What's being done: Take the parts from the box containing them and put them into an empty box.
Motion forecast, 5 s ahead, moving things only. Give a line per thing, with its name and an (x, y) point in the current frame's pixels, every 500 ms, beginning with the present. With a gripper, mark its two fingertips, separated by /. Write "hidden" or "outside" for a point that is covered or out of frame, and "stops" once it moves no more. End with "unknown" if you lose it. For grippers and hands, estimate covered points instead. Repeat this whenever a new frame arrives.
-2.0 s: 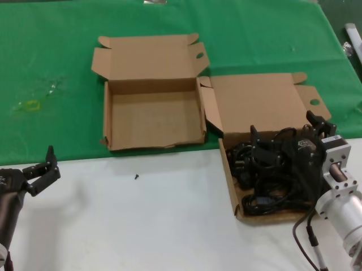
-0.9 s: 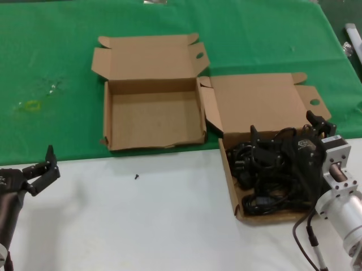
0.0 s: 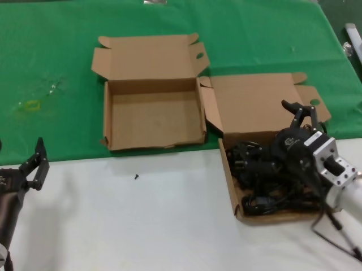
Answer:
bundled black power cord: (270, 154) (270, 154) (270, 154) (270, 154) (270, 154) (271, 153) (264, 150) (228, 133) (192, 116) (153, 110) (145, 108)
robot's left gripper: outside/(42, 143) (12, 141)/(31, 140) (18, 140)/(25, 140) stops
robot's right gripper: (240, 142)/(285, 105) (273, 171)/(288, 116) (295, 175)/(288, 121) (290, 165)/(281, 117) (290, 163)/(282, 125) (281, 160)/(277, 142) (282, 156)/(280, 146) (259, 136)/(258, 127) (204, 121)/(202, 112) (162, 114)/(160, 105) (152, 111)/(150, 102)

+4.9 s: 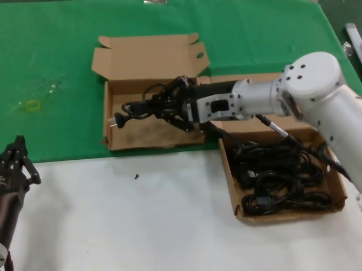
robot's left gripper: (20, 140)/(24, 140) (20, 140)/(24, 140) (20, 140)/(24, 140) (20, 140)/(24, 140) (19, 140)/(25, 140) (12, 142)/(31, 140) outside/(42, 143) outside/(49, 146) outside/(51, 147) stops
robot's right gripper: (153, 111)/(151, 102) (152, 114)/(150, 106) (152, 115)/(148, 97) (161, 117)/(154, 81) (166, 123)/(157, 74) (164, 127)/(169, 73) (171, 127)/(192, 77) (189, 126)/(225, 85) (218, 126)/(265, 98) (252, 129)/(305, 114) (254, 129)/(308, 115)

